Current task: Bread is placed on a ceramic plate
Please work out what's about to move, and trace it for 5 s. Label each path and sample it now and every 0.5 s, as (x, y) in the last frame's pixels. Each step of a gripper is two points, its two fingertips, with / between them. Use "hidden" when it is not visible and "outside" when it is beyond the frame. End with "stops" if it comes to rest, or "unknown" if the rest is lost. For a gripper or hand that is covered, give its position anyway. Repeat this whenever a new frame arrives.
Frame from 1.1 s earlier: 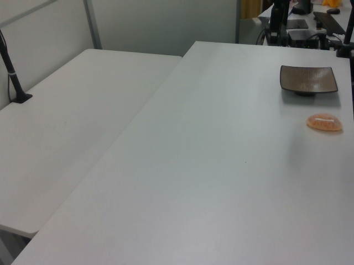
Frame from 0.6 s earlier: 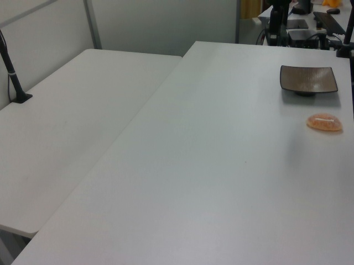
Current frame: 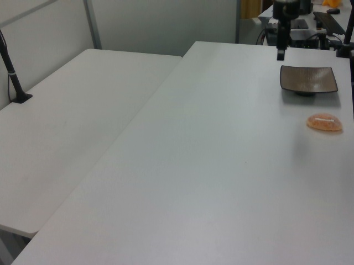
bread roll: (325, 123) (325, 123) (325, 123) (325, 123) (325, 123) (322, 120) (311, 103) (309, 74) (318, 70) (308, 83) (308, 83)
gripper: (283, 50)/(280, 60) (314, 81)/(311, 92) (329, 103)/(327, 115) (325, 110)/(322, 122) (326, 115)/(323, 125) (324, 119)/(323, 123) (307, 101)/(306, 104) (308, 71)/(306, 74) (320, 68)/(318, 70) (314, 69)/(310, 76) (311, 64)/(305, 72)

